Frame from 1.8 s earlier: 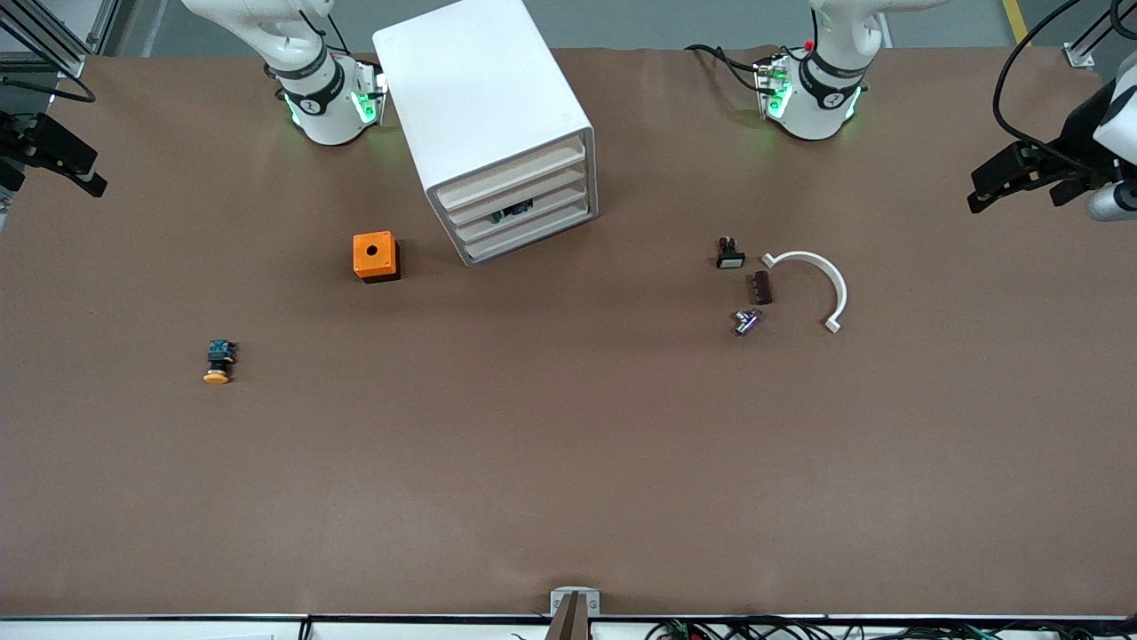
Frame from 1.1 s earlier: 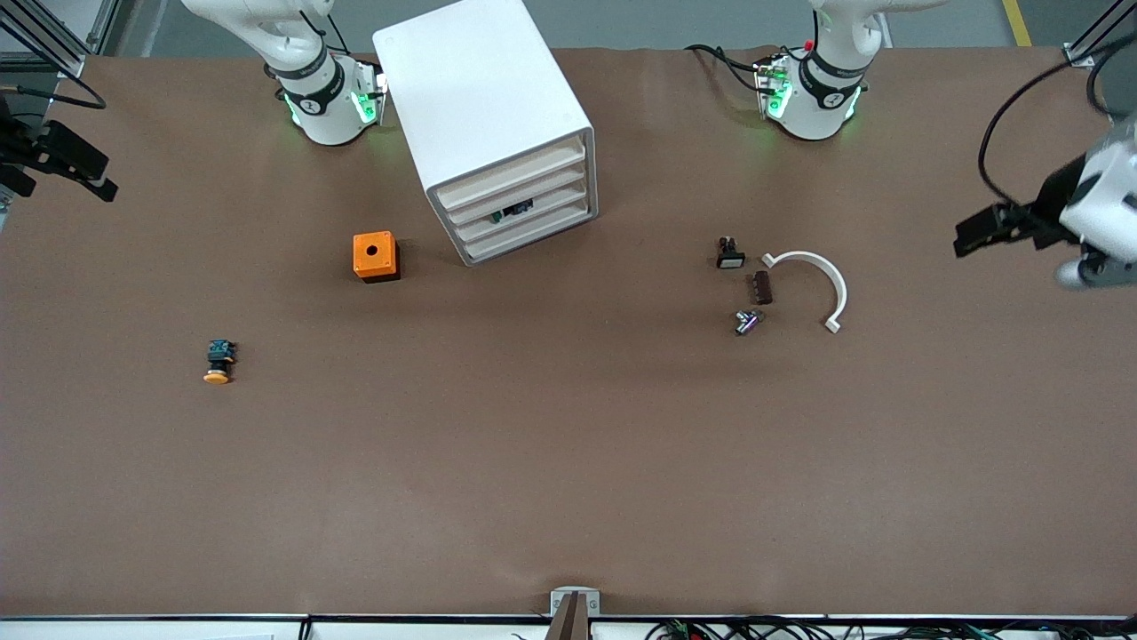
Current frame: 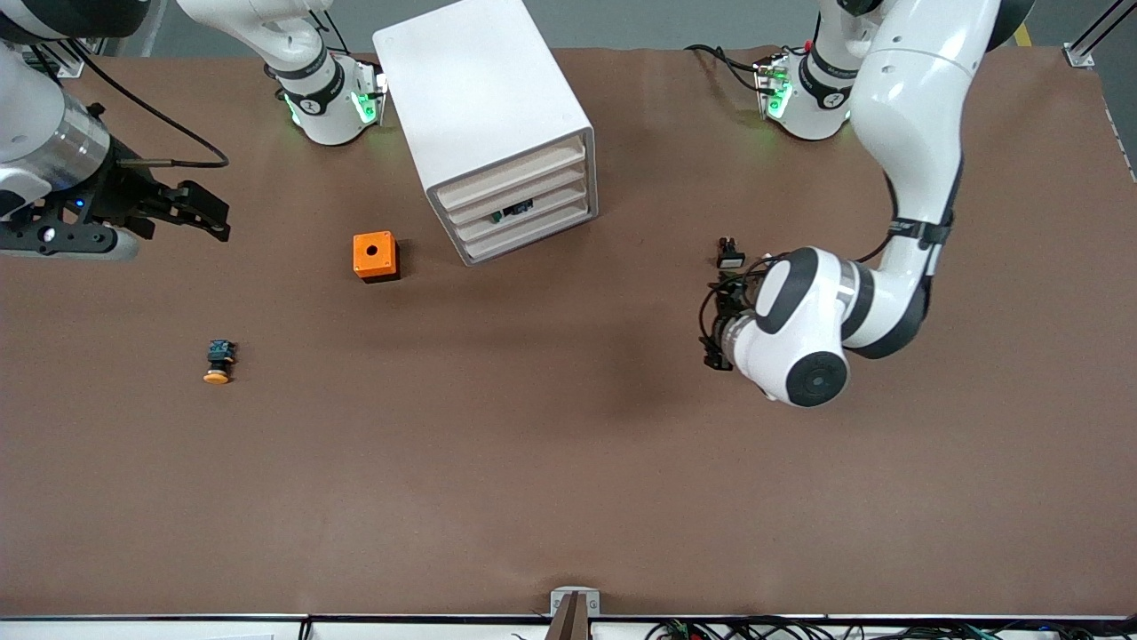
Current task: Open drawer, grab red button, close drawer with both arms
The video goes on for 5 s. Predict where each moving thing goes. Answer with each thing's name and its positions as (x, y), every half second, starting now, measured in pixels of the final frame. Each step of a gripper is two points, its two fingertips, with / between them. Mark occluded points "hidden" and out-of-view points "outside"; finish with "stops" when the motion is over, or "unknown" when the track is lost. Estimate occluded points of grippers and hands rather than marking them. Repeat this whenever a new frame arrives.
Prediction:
white drawer: (503, 171) (503, 171) (503, 171) (503, 171) (503, 171) (503, 171) (503, 171) (503, 171) (510, 183) (522, 207) (528, 217)
red push button: hidden hidden hidden hidden hidden hidden hidden hidden (515, 215) (522, 230) (528, 240)
robot's left gripper: (702, 335)/(709, 285) (638, 297)/(642, 250) (575, 254)/(572, 219) (556, 239)/(550, 215) (538, 214)/(533, 193) (530, 208)/(526, 186) (522, 196)/(519, 182) (518, 196)/(517, 191) (531, 222)/(530, 216) (554, 261)/(553, 256) (571, 291)/(567, 268)
robot's right gripper: (155, 233)/(225, 235) (205, 226)/(269, 242) (288, 194)/(342, 227) (428, 161)/(465, 205) (491, 179)/(515, 230) (504, 188)/(526, 240) (501, 192)/(523, 244) (494, 198)/(515, 250) (486, 203)/(507, 256) (469, 213)/(493, 265) (482, 224)/(506, 272)

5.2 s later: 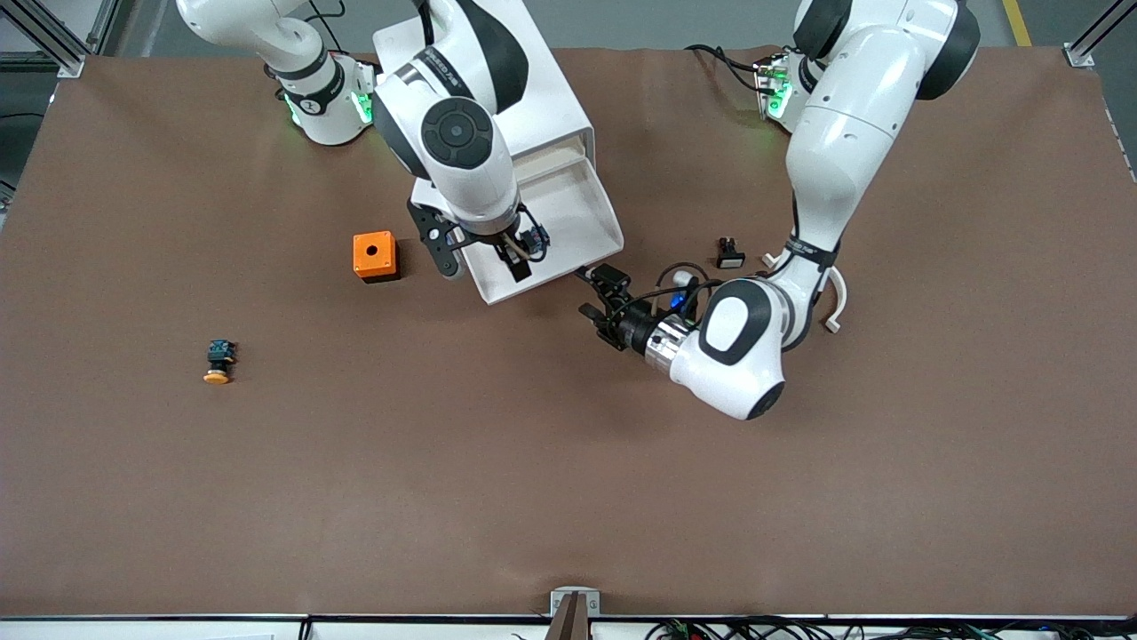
white drawer: (528, 217) (528, 217) (528, 217) (528, 217) (528, 217) (528, 217) (528, 217) (509, 182) (503, 171) stops
red push button: (528, 240) (528, 240) (528, 240) (528, 244) (491, 252) (413, 260) (308, 294) (252, 340) (254, 352) (266, 355) (267, 361)
robot's left gripper: (580, 303)/(576, 271) (639, 343)/(647, 295) (678, 356)/(691, 307) (694, 356)/(722, 308) (688, 352)/(729, 319) (631, 348)/(678, 327) (554, 301)/(600, 289) (511, 248)/(556, 234) (496, 220)/(539, 204) (520, 265)/(563, 245) (638, 341)/(685, 311)
robot's right gripper: (491, 223)/(516, 269) (502, 218)/(529, 262) (509, 230)/(534, 272) (519, 238)/(537, 268) (529, 241)/(541, 260) (438, 241)/(457, 261) (274, 285)/(302, 294) (239, 339)/(265, 342) (260, 353)/(284, 353) (246, 360)/(269, 358) (252, 362)/(275, 359)

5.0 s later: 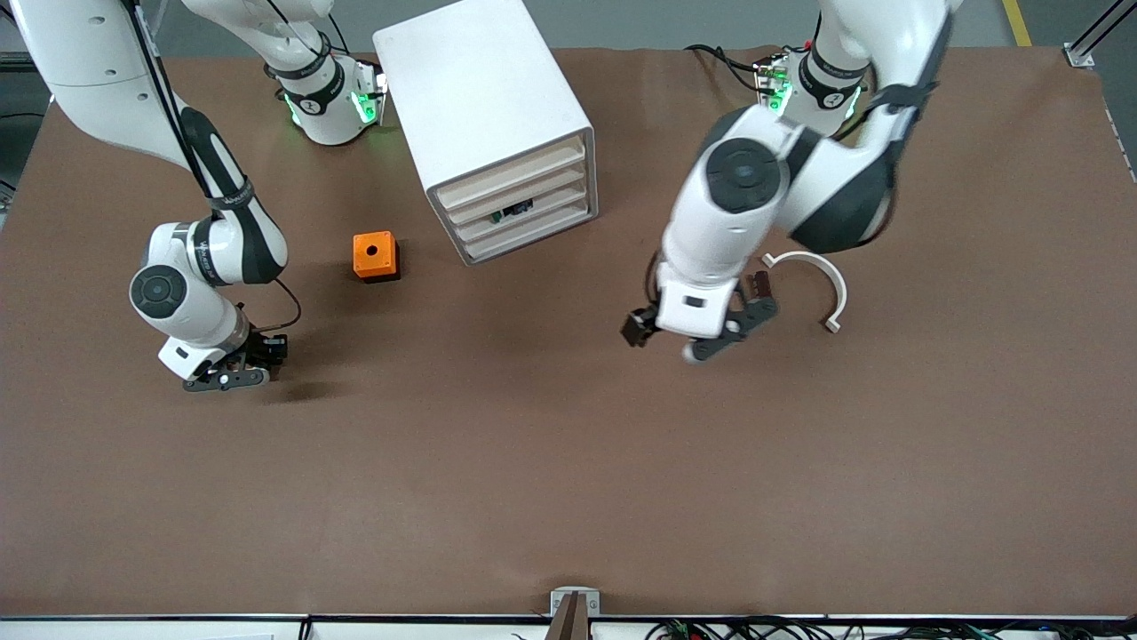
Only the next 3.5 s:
robot's left gripper: (638, 341)/(685, 311) (788, 338)/(842, 307) (881, 307)/(941, 280) (940, 289)/(1008, 272) (962, 242)/(1036, 229) (942, 201)/(1015, 191) (937, 193)/(1008, 183) (938, 209)/(1009, 199)
robot's right gripper: (252, 362)/(275, 359) (250, 363)/(276, 360) (224, 356)/(274, 350) (219, 280)/(277, 283) (132, 192)/(199, 197) (47, 180)/(121, 185) stops

